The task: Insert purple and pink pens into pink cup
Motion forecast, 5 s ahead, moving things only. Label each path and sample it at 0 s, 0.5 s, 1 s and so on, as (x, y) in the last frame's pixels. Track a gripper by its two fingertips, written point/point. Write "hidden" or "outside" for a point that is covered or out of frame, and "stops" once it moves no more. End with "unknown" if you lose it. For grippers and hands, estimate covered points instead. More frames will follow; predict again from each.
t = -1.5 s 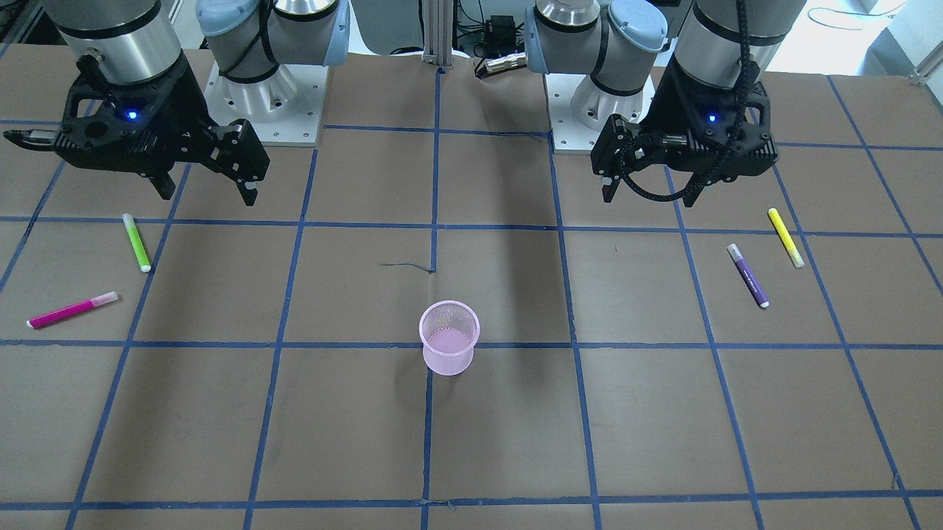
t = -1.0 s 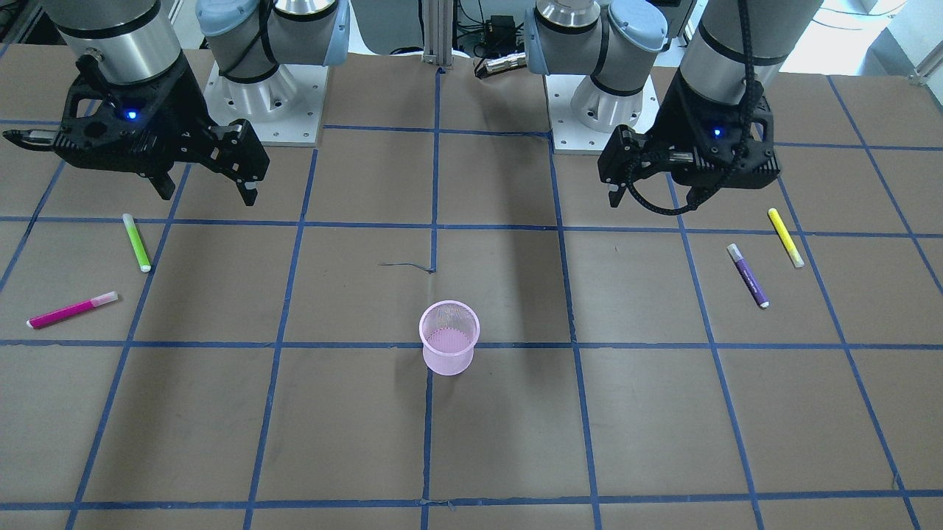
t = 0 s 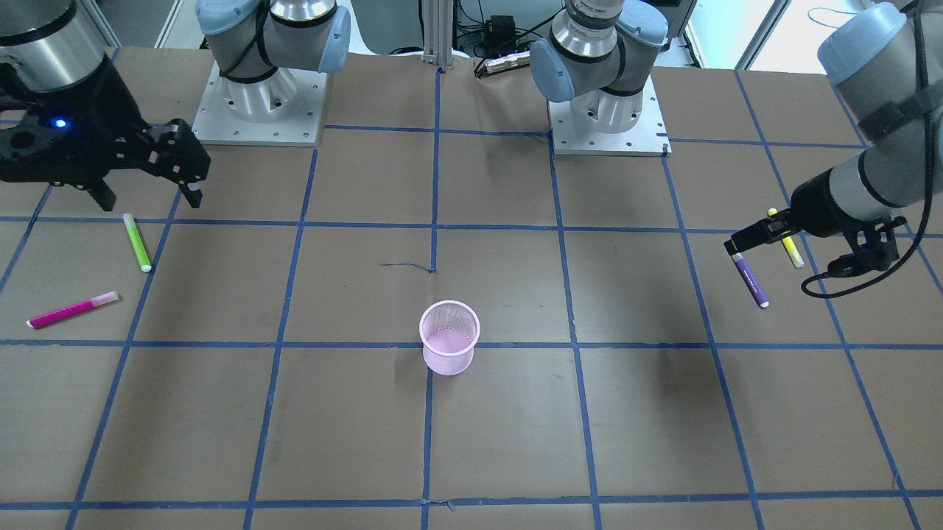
pink pen: (72, 309) (72, 309) (72, 309) (72, 309) (72, 309) (71, 308) (70, 306) (69, 305) (131, 289) (204, 270) (298, 261)
robot's left gripper: (771, 233)/(727, 249) (770, 249)/(737, 270) (783, 270)/(752, 293) (783, 279)/(749, 297) (775, 282)/(743, 298) (757, 288)/(744, 294) (756, 291)/(749, 294) (773, 294)/(765, 297) (776, 292)/(767, 295) (770, 292)/(761, 295) (767, 290)/(758, 293)
robot's right gripper: (195, 202)/(114, 205) (80, 179)/outside outside (10, 266)/outside (42, 286)/(41, 328) (47, 287)/(50, 325) (51, 292)/(53, 327) (56, 305)/(56, 314) outside (77, 257)/(74, 269) (288, 238)/(284, 249)

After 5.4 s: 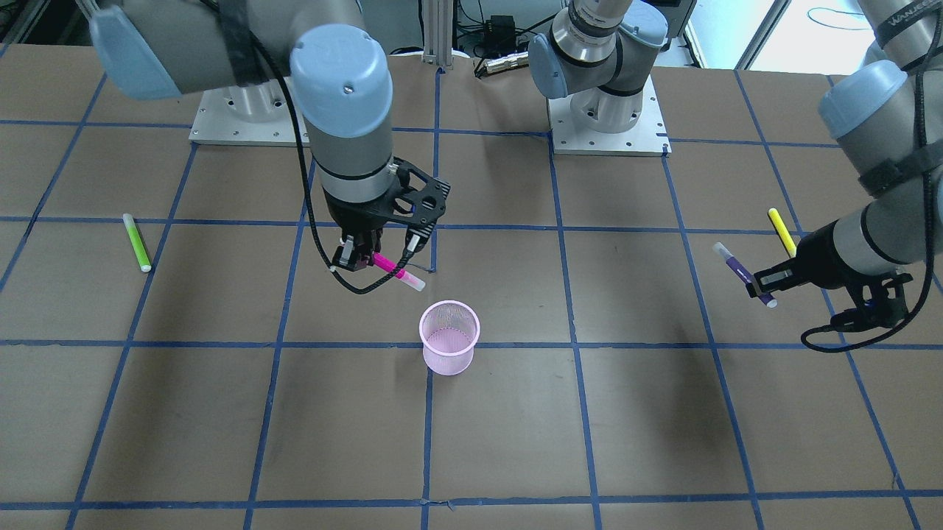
pink pen: (393, 268) (404, 288) (419, 307) (437, 322) (445, 333) stops
purple pen: (746, 275) (741, 275) (736, 276) (731, 276) (718, 277) (649, 292) (584, 302) (519, 311) (471, 318) (466, 322) (462, 328)
robot's left gripper: (758, 289)/(748, 292) (753, 286)/(743, 289) (750, 289)/(741, 292) (745, 290)/(736, 292) (740, 288)/(730, 291) (673, 303)/(662, 307) (575, 313)/(564, 316) (512, 324)/(501, 328) (485, 324)/(474, 328) (479, 328)/(468, 331) (482, 327)/(458, 334)
robot's right gripper: (373, 250)/(368, 260) (406, 266)/(400, 275) (401, 290)/(396, 298) (413, 288)/(397, 311) (405, 284)/(367, 330) (280, 250)/(208, 291) (242, 202)/(163, 223) (244, 208)/(161, 219) (246, 208)/(164, 219) stops

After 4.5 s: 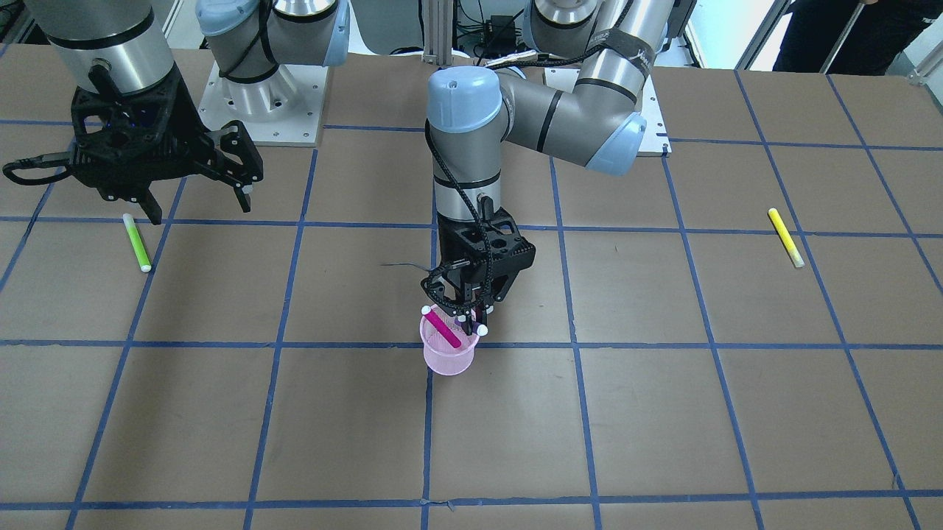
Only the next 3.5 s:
purple pen: (466, 322) (461, 329) (457, 335) (452, 341) stops
robot's left gripper: (479, 328)/(468, 332) (484, 326)/(456, 335) (531, 320)/(470, 335) (622, 275)/(557, 285) (685, 218)/(618, 214) (685, 206)/(618, 196) (677, 211)/(608, 200) (680, 209)/(610, 198)

